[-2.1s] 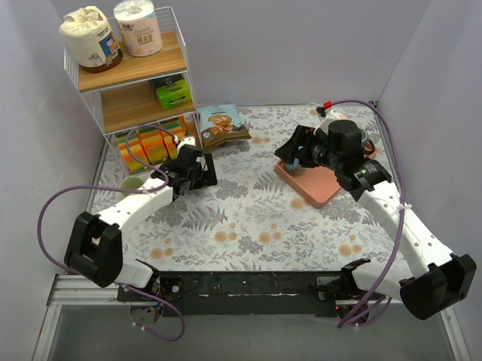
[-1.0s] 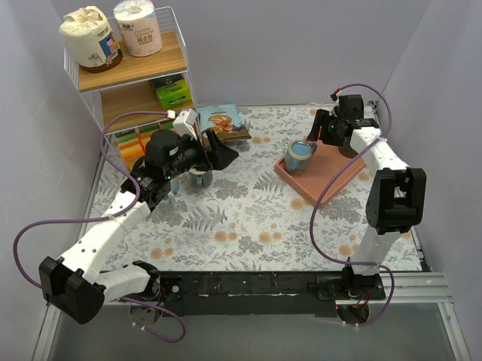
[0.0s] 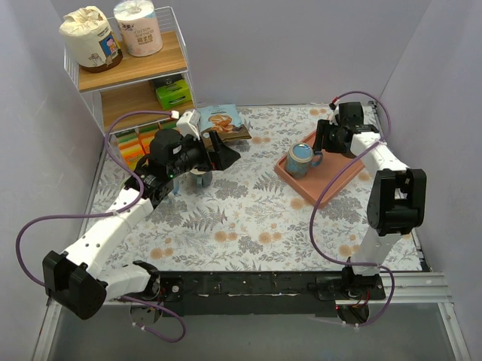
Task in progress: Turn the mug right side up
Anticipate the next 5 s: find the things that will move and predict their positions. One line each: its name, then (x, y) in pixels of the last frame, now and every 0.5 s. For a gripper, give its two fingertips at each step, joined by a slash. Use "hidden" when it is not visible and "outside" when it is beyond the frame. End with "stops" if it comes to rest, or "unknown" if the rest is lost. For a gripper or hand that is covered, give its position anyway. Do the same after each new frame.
blue butterfly mug: (300, 160) (302, 162) (302, 162) (301, 162) (301, 161) (300, 157) (304, 157) (303, 149) (292, 135) (277, 127) (273, 118)
robot's left gripper: (219, 155)/(240, 155) (220, 156)/(241, 156) (221, 158)/(241, 159) (223, 163)/(243, 161) (223, 165)/(243, 163) (223, 165)/(243, 162) (223, 168)/(243, 166) (225, 169)/(244, 167) (248, 167)/(261, 166) (271, 156)/(276, 158) (272, 144)/(275, 144)
robot's right gripper: (313, 149)/(326, 150) (318, 155)/(333, 155) (315, 164)/(328, 156) (317, 165)/(326, 154) (313, 169)/(320, 158) (314, 164)/(316, 161) (317, 164)/(319, 161) (313, 158)/(316, 157) (302, 147)/(304, 146) (285, 143)/(287, 142) (281, 133)/(282, 133)

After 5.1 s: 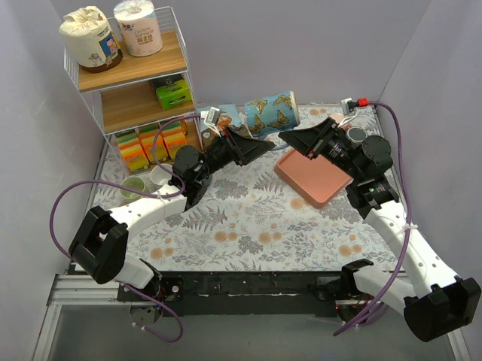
blue butterfly mug: (272, 115) (268, 114) (269, 116) (270, 119) (266, 122) (257, 130) (250, 144) (242, 154) (235, 156) (232, 158) (231, 158)
robot's left gripper: (272, 143)/(274, 143) (271, 138)/(273, 138) (271, 139)/(272, 138) (269, 141)/(271, 141) (259, 139)/(261, 138) (254, 140)/(257, 139) (240, 155)/(244, 155) (235, 166)/(239, 166) (231, 164)/(235, 165) (225, 171)/(229, 172) (217, 166)/(241, 167)
robot's right gripper: (280, 132)/(281, 132) (275, 133)/(276, 133) (275, 135)/(276, 135) (273, 140)/(276, 140) (275, 143)/(283, 144) (283, 147)/(295, 152) (292, 152)/(305, 158) (296, 151)/(309, 157) (299, 151)/(312, 158) (300, 153)/(313, 159) (305, 140)/(322, 144)

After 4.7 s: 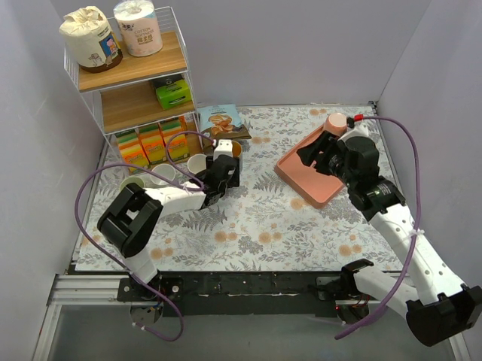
dark grey mug: hidden hidden (353, 142) (353, 142) (353, 142) (349, 138) (347, 137) (347, 137) (343, 141) stops
robot's left gripper: (220, 173)/(234, 174) (218, 159)/(244, 159) (217, 152)/(244, 153) (221, 158)/(247, 159) (223, 163)/(248, 166) (222, 165)/(247, 167) (221, 165)/(247, 167) (220, 166)/(246, 168) stops
robot's right gripper: (299, 150)/(313, 155) (331, 129)/(350, 134) (377, 149)/(393, 157) (373, 143)/(385, 146) (372, 139)/(381, 141) (359, 139)/(367, 140) (367, 112)/(378, 112) (364, 129)/(364, 129) (358, 144)/(358, 144) (351, 136)/(367, 136) (341, 149)/(359, 147)

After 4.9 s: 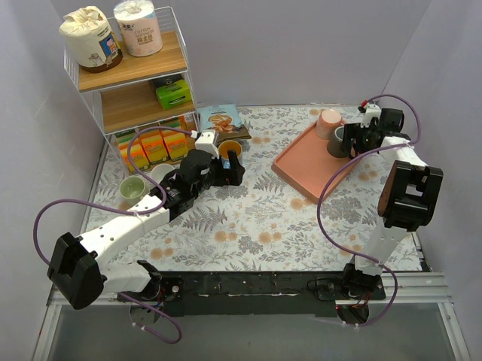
dark grey mug: (340, 142) (341, 141) (340, 143) (334, 136) (306, 125) (295, 112) (287, 108) (286, 107) (285, 104) (288, 106) (290, 110)
robot's left gripper: (218, 167)/(244, 169) (218, 168)/(244, 169) (220, 167)/(245, 169) (228, 166)/(252, 169) (257, 165)/(274, 169) (279, 144)/(286, 151) (288, 137)/(291, 142) (290, 134)/(291, 136) (289, 131)/(289, 133) (288, 132)/(288, 132) (283, 130)/(283, 130)
robot's right gripper: (341, 148)/(360, 146) (345, 148)/(351, 148) (345, 151)/(346, 151) (338, 146)/(339, 146) (311, 139)/(312, 139) (299, 131)/(299, 130) (293, 127)/(293, 127) (291, 127)/(291, 127) (288, 125)/(288, 125) (288, 127)/(288, 127) (283, 135)/(286, 133)

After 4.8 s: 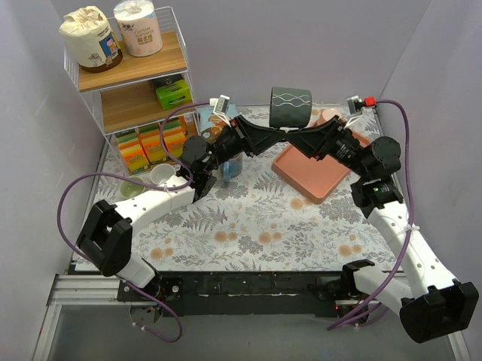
dark grey mug: (290, 108) (289, 113) (281, 119) (270, 120) (262, 127) (259, 142) (262, 149) stops
robot's left gripper: (285, 131)/(285, 132) (281, 132)/(282, 132) (275, 133)/(277, 132) (264, 136)/(266, 134) (256, 141)/(259, 140) (258, 157)/(261, 157) (258, 158)/(261, 158) (257, 161)/(269, 161) (254, 154)/(279, 154) (249, 137)/(278, 137) (252, 149)/(279, 152)
robot's right gripper: (285, 134)/(287, 131) (282, 137)/(285, 136) (280, 143)/(284, 144) (281, 151)/(285, 155) (296, 149)/(304, 154) (303, 156)/(312, 161) (307, 155)/(316, 161) (307, 156)/(315, 162) (309, 151)/(319, 158) (348, 116)/(366, 124) (347, 113)/(362, 116)

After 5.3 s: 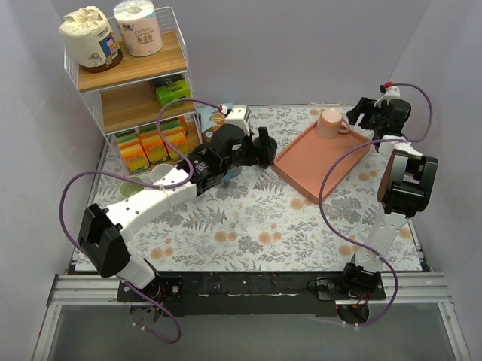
pink mug: (329, 123) (328, 124) (325, 127) (324, 128) (323, 128) (323, 127) (324, 126) (320, 131) (315, 116) (300, 117) (293, 117)
robot's left gripper: (247, 149)/(274, 150) (243, 153)/(269, 153) (237, 160)/(263, 160) (238, 160)/(264, 159) (238, 160)/(264, 159) (236, 158)/(262, 158) (236, 158)/(262, 158) (241, 160)/(266, 160) (262, 159)/(280, 162) (289, 145)/(298, 151) (294, 140)/(298, 144)
robot's right gripper: (349, 113)/(365, 115) (348, 119)/(362, 122) (340, 134)/(352, 136) (340, 124)/(356, 122) (324, 136)/(336, 131) (330, 137)/(333, 136) (330, 136)/(331, 136) (326, 141)/(327, 141) (318, 131)/(319, 131) (304, 136)/(304, 136) (297, 137)/(297, 137)

